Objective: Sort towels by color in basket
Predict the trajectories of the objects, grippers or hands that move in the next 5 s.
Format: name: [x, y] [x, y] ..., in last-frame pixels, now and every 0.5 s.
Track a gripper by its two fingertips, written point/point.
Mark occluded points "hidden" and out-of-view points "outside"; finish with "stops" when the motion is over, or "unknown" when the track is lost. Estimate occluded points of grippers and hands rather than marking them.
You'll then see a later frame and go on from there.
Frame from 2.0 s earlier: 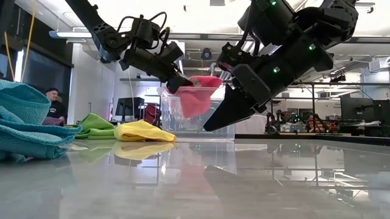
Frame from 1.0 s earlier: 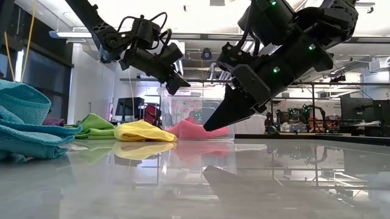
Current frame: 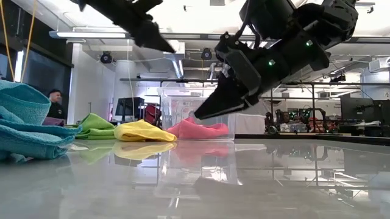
green towel: [93, 128] [93, 128] [93, 128] [93, 129] [93, 130] [93, 131] [103, 123] [130, 94] [141, 43] [148, 31] [172, 44]
robot's left gripper: [171, 49]/[172, 52] [122, 69]/[124, 71] [82, 106]/[87, 110] [89, 111]/[100, 116] [89, 123]/[101, 126] [94, 133]/[101, 134] [97, 135]/[98, 135] [126, 76]/[127, 76] [130, 25]/[130, 25] [130, 19]/[130, 19] [175, 26]/[175, 26]
robot's right gripper: [196, 114]/[198, 116] [191, 107]/[194, 109] [188, 101]/[191, 104] [188, 100]/[191, 103] [188, 100]/[191, 103] [188, 100]/[191, 103] [188, 100]/[191, 103] [187, 100]/[190, 103] [186, 97]/[190, 100] [186, 97]/[190, 100] [206, 114]/[209, 114]

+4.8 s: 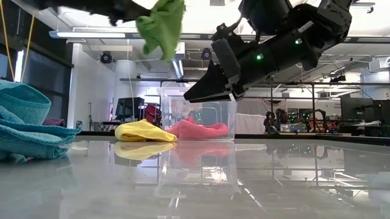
green towel: [162, 26] [186, 72] [199, 109] [201, 121] stops
yellow towel: [143, 132] [143, 132] [143, 132] [143, 132] [143, 132] [143, 132] [143, 132] [143, 132] [146, 132] [154, 132] [170, 93]
robot's left gripper: [153, 15]/[153, 15] [191, 57]/[191, 57] [192, 82]/[193, 83] [189, 67]/[192, 67] [171, 44]/[173, 43] [143, 52]/[144, 52] [127, 95]/[129, 95] [125, 110]/[130, 111] [127, 129]/[131, 132] [135, 140]/[138, 143] [139, 125]/[138, 126]
robot's right gripper: [185, 97]/[189, 100] [223, 114]/[226, 113] [222, 110]/[225, 110] [221, 110]/[224, 109] [214, 118]/[218, 117] [206, 127]/[209, 126] [201, 121]/[204, 121] [193, 111]/[197, 112] [187, 101]/[191, 103] stops

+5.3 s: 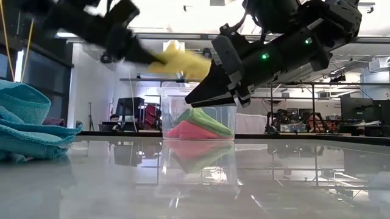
yellow towel: [181, 64] [205, 45] [203, 77] [197, 94] [191, 106] [186, 114] stops
robot's left gripper: [164, 64]/[164, 64] [198, 47]/[198, 47] [195, 76]/[197, 77] [187, 78]/[190, 81] [189, 79]/[192, 82] [206, 52]/[207, 52] [185, 52]/[186, 52] [111, 60]/[110, 59] [86, 63]/[82, 60] [12, 80]/outside [1, 113]/outside
robot's right gripper: [187, 100]/[192, 104] [187, 100]/[192, 104] [188, 99]/[192, 103] [189, 99]/[193, 103] [189, 100]/[194, 104] [190, 102]/[195, 106] [192, 104]/[197, 107] [193, 113]/[198, 114] [190, 126]/[196, 126] stops

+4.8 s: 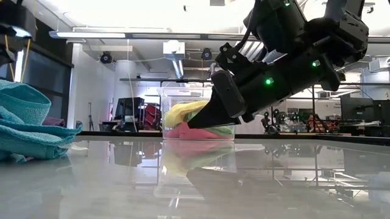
purple towel: [40, 130] [42, 130] [51, 131] [112, 125] [163, 47] [158, 64] [152, 82] [151, 92] [154, 89] [159, 80] [161, 72]
robot's left gripper: outside [10, 118]/[16, 127] [23, 140]/[28, 148] [102, 136]/[101, 136] [164, 15]/[163, 15] [148, 45]/[148, 45] [164, 67]/[163, 67] [172, 75]/[172, 75] [172, 77]/[172, 77] [173, 75]/[173, 75] [178, 54]/[178, 54]
robot's right gripper: [190, 125]/[195, 125] [190, 125]/[195, 125] [190, 125]/[195, 126] [201, 120]/[206, 120] [243, 58]/[246, 59] [230, 65]/[233, 68] [185, 62]/[185, 70] [172, 67]/[177, 78] [180, 67]/[187, 70] [174, 68]/[182, 75] [173, 70]/[183, 79]

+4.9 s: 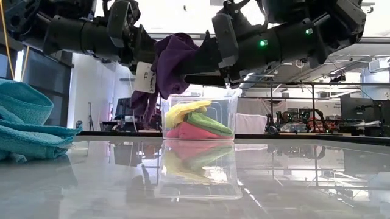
purple towel: [162, 74] [159, 67] [165, 66] [202, 28] [299, 2] hidden hidden hidden hidden hidden hidden
robot's left gripper: [177, 56]/[177, 56] [179, 46]/[179, 44] [177, 41]/[176, 33] [150, 49]/[150, 46] [146, 52]/[145, 49] [147, 67]/[146, 65] [151, 63]/[150, 62] [152, 61]/[151, 59] [152, 60]/[152, 58] stops
robot's right gripper: [174, 71]/[184, 80] [166, 62]/[175, 70] [175, 71]/[178, 72] [219, 26]/[220, 26] outside outside outside outside outside outside [364, 46]/[372, 54]

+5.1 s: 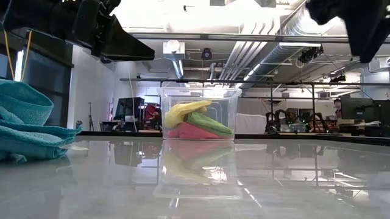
robot's left gripper: [153, 58]/[153, 55] [153, 58]/[152, 56] [153, 58]/[152, 56] [154, 57]/[153, 54] [154, 54]/[154, 51] [154, 53]/[154, 50] [151, 43]/[149, 38] [156, 44]/[156, 44] [157, 40]/[156, 44] [70, 45]/[57, 39] outside
robot's right gripper: [358, 57]/[367, 63] outside [376, 38]/[373, 51] outside outside outside [241, 4]/[230, 29] [210, 49]/[208, 56] [198, 74]/[195, 79] [161, 100]/[162, 102] [153, 93]/[156, 98]

